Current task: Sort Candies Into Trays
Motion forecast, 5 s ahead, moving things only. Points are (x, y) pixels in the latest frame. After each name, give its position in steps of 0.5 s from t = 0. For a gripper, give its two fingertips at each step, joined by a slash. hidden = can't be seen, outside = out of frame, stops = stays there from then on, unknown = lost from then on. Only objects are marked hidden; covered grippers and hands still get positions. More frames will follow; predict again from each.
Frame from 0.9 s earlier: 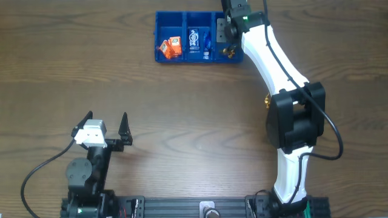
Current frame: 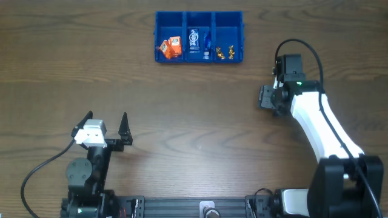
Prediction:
robot's right gripper: (263, 98)/(282, 101) (258, 99)/(274, 102) (262, 98)/(277, 101) (263, 101)/(274, 103) (264, 101)/(267, 102) (237, 34)/(241, 34) (227, 31)/(231, 31) (217, 30)/(244, 30) (258, 15)/(297, 16) (277, 96)/(311, 98) (263, 111)/(295, 106)

